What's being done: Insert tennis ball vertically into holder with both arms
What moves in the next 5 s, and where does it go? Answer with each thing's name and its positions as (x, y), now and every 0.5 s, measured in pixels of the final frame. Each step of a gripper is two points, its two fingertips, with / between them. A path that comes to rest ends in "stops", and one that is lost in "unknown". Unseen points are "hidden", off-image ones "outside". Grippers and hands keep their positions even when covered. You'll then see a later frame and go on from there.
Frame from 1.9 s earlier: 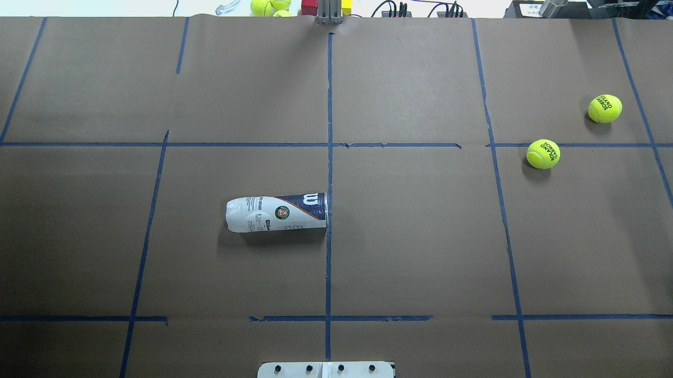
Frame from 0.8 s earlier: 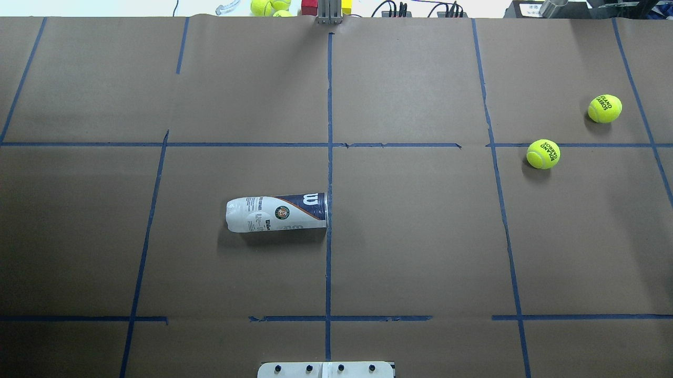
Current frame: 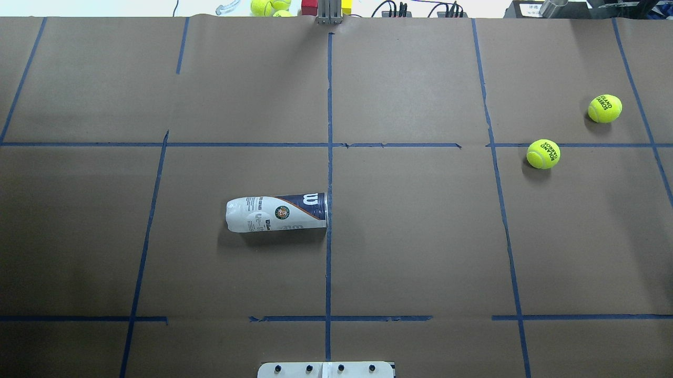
robot's left gripper: outside (14, 74)/(38, 104) (149, 62)/(164, 100) (232, 100)/(247, 140) (285, 135)/(299, 177) (314, 150)/(324, 193) (311, 162)/(315, 204) (307, 179)/(310, 220) (303, 184)/(306, 223) (303, 193)/(306, 231) (306, 195)/(309, 232)

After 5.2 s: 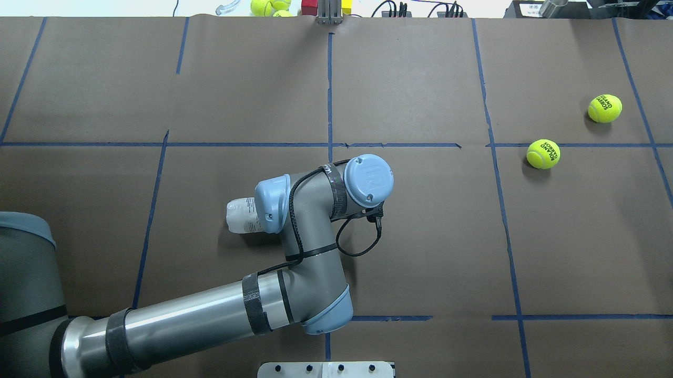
tennis ball can: (278, 212) (278, 212) (291, 190) (305, 167) (316, 149) (321, 143) (332, 149) (334, 158) (336, 167) (337, 175) (336, 180)
robot's left gripper: (306, 195)/(309, 232) (305, 197)/(307, 230) (309, 194)/(311, 225) (330, 163)/(334, 199) (346, 116)/(357, 156) (340, 109)/(355, 147) (344, 113)/(360, 152) (350, 114)/(366, 152) (345, 125)/(360, 161) (344, 143)/(359, 177) (342, 149)/(357, 182)

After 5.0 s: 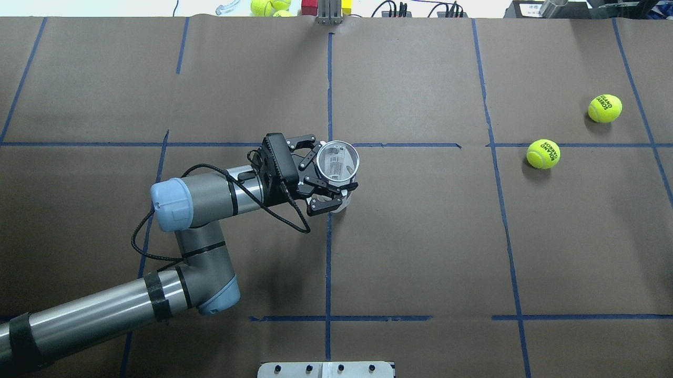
yellow tennis ball: (543, 154) (543, 154) (543, 154) (543, 154) (543, 154) (543, 154) (543, 154) (543, 154) (544, 154) (542, 152) (534, 144)
robot's right gripper: outside outside outside (666, 142)/outside (569, 131)/(604, 121) (521, 142)/(556, 131) (527, 149)/(561, 135) (528, 155)/(561, 139) (524, 162)/(556, 147) (519, 164)/(548, 149) (512, 153)/(534, 141)

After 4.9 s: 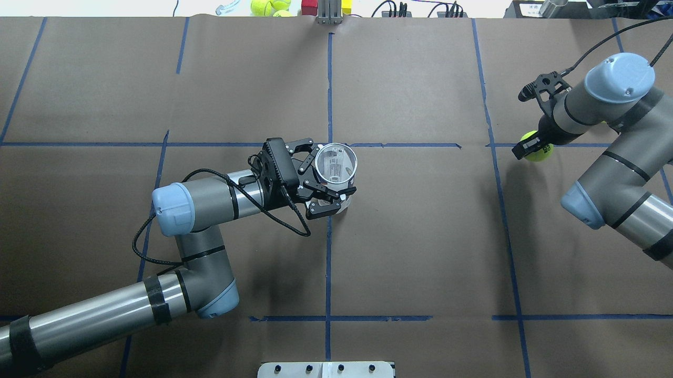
yellow tennis ball: (536, 146) (513, 136) (457, 132) (391, 141) (359, 152) (346, 165) (339, 182) (337, 187) stops
robot's right gripper: (515, 156)/(537, 144) (496, 142)/(521, 133) (433, 136)/(463, 132) (362, 139)/(397, 141) (330, 155)/(366, 157) (325, 158)/(363, 160) (319, 157)/(368, 160) (322, 157)/(373, 158) (356, 140)/(405, 137) (425, 110)/(471, 100) (503, 78)/(545, 60)

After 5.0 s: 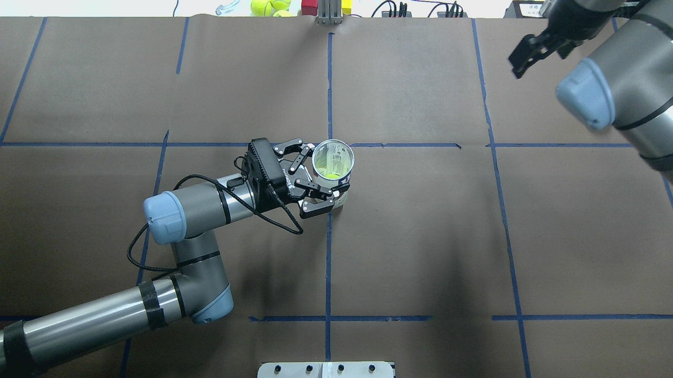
yellow tennis ball: hidden (605, 108) (605, 108) (605, 108) (605, 108) (603, 107) (601, 106) (574, 89) (528, 86) (452, 104) (376, 122)
robot's right gripper: (510, 76)/(551, 58) (553, 72)/(587, 53) (569, 93)/(597, 73) (584, 108)/(610, 87) (593, 114)/(619, 92) (589, 121)/(614, 99) (587, 115)/(606, 99) (564, 98)/(585, 85) (511, 93)/(538, 83) (422, 111)/(454, 110) (349, 126)/(386, 128)

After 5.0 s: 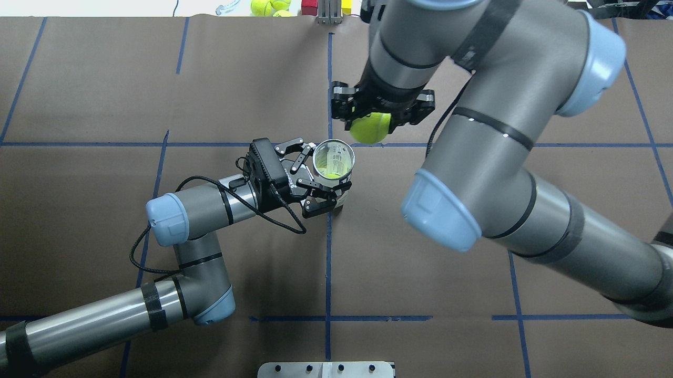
yellow tennis ball: (369, 124) (343, 143) (336, 157) (333, 174) stops
robot's left gripper: (331, 148)/(350, 182) (332, 148)/(351, 182) (332, 148)/(351, 182) (331, 148)/(351, 182) (332, 147)/(351, 182) (332, 143)/(352, 177) (337, 133)/(358, 169) (322, 87)/(348, 123) (298, 59)/(327, 92) (239, 45)/(270, 76) (136, 24)/(169, 58)
robot's right gripper: (345, 128)/(382, 131) (321, 145)/(359, 148) (312, 150)/(359, 152) (309, 150)/(362, 151) (330, 142)/(381, 139) (393, 125)/(441, 116) (449, 121)/(492, 105) (519, 111)/(559, 90) (612, 105)/(649, 82) outside outside

